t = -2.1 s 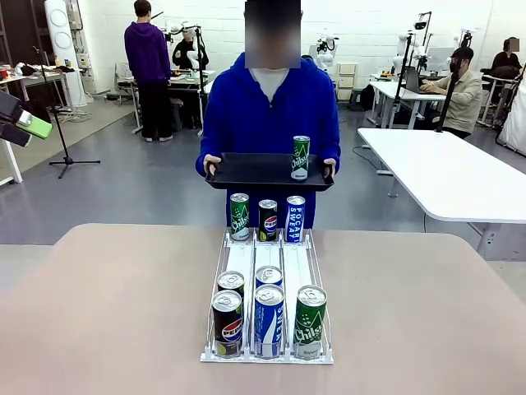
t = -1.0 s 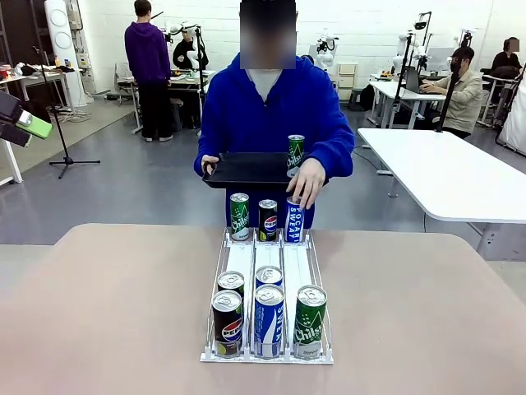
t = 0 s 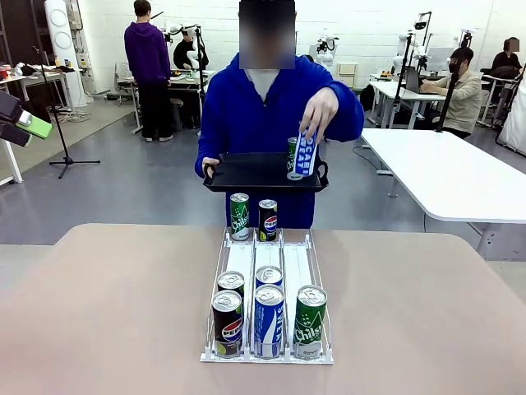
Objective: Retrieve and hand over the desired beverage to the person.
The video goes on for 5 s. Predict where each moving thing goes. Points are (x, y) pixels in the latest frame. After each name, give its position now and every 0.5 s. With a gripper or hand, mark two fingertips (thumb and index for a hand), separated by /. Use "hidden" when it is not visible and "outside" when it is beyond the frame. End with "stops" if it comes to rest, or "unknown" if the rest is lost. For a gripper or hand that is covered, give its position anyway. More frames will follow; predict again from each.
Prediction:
blue Pocari Sweat can: (306, 151) (304, 162) (297, 203) (295, 220) stops
hand on the right: (301, 130)/(308, 138) (299, 142)/(306, 150) (293, 187)/(299, 196) (307, 189)/(311, 205) (328, 162)/(328, 187) (316, 163)/(312, 178) (319, 162)/(315, 177) (323, 160)/(318, 176) (328, 159)/(324, 175) (332, 159)/(327, 174) (332, 158)/(328, 173)
robot's left gripper: (49, 135)/(32, 143) (49, 135)/(32, 143) (49, 135)/(32, 143) (49, 135)/(32, 143) (52, 136)/(34, 143) (192, 185)/(171, 183) (266, 237)/(223, 224) (268, 242)/(223, 229) (269, 245)/(224, 231) (284, 277)/(231, 269) (290, 287)/(238, 289)

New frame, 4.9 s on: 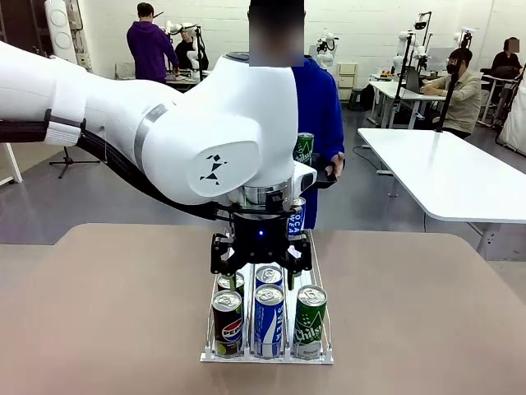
black serving tray: (271, 170) (271, 170) (271, 170) (271, 170) (271, 170) (272, 170) (273, 169) (277, 166) (280, 164) (281, 163) (276, 177)
green Chilsung cider can: (303, 155) (302, 155) (302, 156) (302, 156) (302, 156) (303, 155) (305, 154) (309, 152) (312, 149) (314, 148) (314, 160)
blue Pocari Sweat can: (268, 321) (268, 321) (268, 321) (268, 321) (268, 321) (268, 321) (267, 305) (268, 266) (268, 227) (267, 191) (266, 184)
blue Pocari Sweat can: (268, 300) (268, 300) (268, 300) (268, 300) (268, 300) (268, 300) (268, 303) (268, 310) (267, 317) (267, 322) (267, 322)
hand on the left: outside outside outside outside outside outside outside outside outside (224, 144)/(221, 159) (211, 159)/(210, 176)
hand on the right: (332, 158)/(328, 173) (331, 159)/(327, 173) (331, 159)/(326, 174) (331, 159)/(326, 174) (331, 159)/(326, 174) (331, 158)/(327, 173) (333, 157)/(329, 172) (337, 155)/(333, 170) (342, 153)/(338, 168) (344, 151)/(340, 167) (345, 162)/(341, 181)
robot's left gripper: (289, 286)/(237, 287) (288, 298)/(238, 300) (290, 299)/(241, 300) (296, 299)/(247, 295) (292, 297)/(244, 294) (284, 301)/(253, 299) (284, 305)/(254, 304) (283, 305)/(253, 303) (285, 232)/(250, 229) (286, 167)/(252, 166) (283, 162)/(251, 162)

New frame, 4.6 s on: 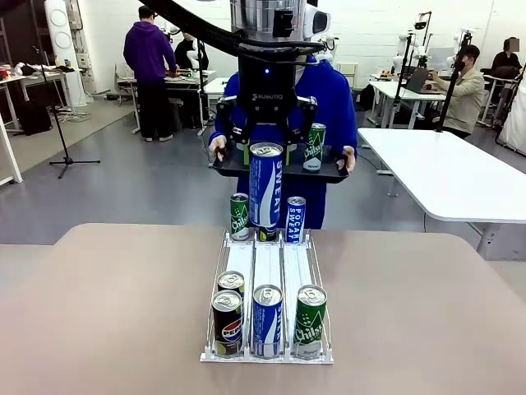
black serving tray: (280, 163) (275, 180) (271, 197) (267, 205) (266, 208) (268, 210) (272, 210) (274, 210) (274, 210) (277, 199) (282, 182)
green Chilsung cider can: (314, 147) (314, 163) (313, 179) (312, 186) (311, 189) (313, 192) (319, 193) (321, 193) (321, 193) (322, 182) (324, 163)
blue Pocari Sweat can: (265, 184) (266, 184) (266, 184) (266, 184) (265, 184) (256, 184) (239, 182) (236, 184) (238, 188) (243, 180) (248, 162)
hand on the left: (223, 145)/(220, 160) (209, 162)/(207, 180) (195, 179)/(194, 199) (187, 188)/(187, 210) (186, 190)/(186, 213) (188, 190)/(187, 213) (194, 188)/(192, 210) (196, 188)/(194, 210) (196, 189)/(194, 210) (198, 179)/(198, 200) (202, 162)/(204, 182)
hand on the right: (344, 151)/(339, 167) (345, 165)/(342, 185) (345, 178)/(344, 202) (344, 184)/(344, 210) (345, 186)/(345, 212) (349, 189)/(348, 216) (355, 191)/(353, 219) (356, 191)/(355, 219) (356, 190)/(355, 219) (354, 180)/(354, 207) (351, 163)/(352, 186)
robot's left gripper: (283, 163)/(251, 163) (284, 163)/(252, 162) (284, 163)/(252, 162) (284, 163)/(252, 162) (284, 163)/(252, 162) (275, 165)/(245, 164) (250, 163)/(224, 164) (247, 171)/(223, 172) (254, 172)/(223, 173) (259, 167)/(218, 167) (258, 157)/(215, 156)

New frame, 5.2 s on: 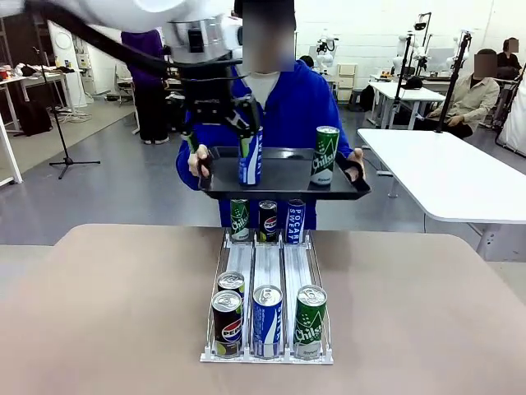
black serving tray: (284, 174) (310, 161) (335, 151) (356, 152) (393, 159) (421, 168) (441, 178) (454, 182) (458, 182) stops
green Chilsung cider can: (325, 156) (345, 141) (363, 130) (377, 131) (397, 137) (417, 147) (435, 156) (448, 159) stops
blue Pocari Sweat can: (251, 156) (291, 145) (327, 139) (365, 143) (406, 150) (434, 162) (455, 173) (470, 176) (475, 176) stops
hand on the left: (203, 156)/(206, 175) (247, 150)/(251, 170) (288, 148)/(294, 163) (338, 155)/(339, 165) (396, 167)/(396, 174) (433, 183)/(433, 190) (456, 194)/(454, 202) (473, 196)/(471, 203) (479, 196)/(476, 203) stops
hand on the right: (350, 156)/(352, 178) (358, 145)/(362, 158) (357, 131)/(364, 138) (351, 128)/(366, 130) (376, 136)/(382, 142) (397, 146)/(401, 153) (414, 155)/(418, 161) (427, 158)/(428, 164) (432, 159)/(431, 165) stops
robot's left gripper: (245, 155)/(200, 152) (190, 162)/(141, 159) (184, 164)/(134, 161) (185, 164)/(135, 161) (185, 164)/(135, 161) (128, 144)/(98, 147) (37, 132)/(31, 146) (9, 126)/(3, 142) stops

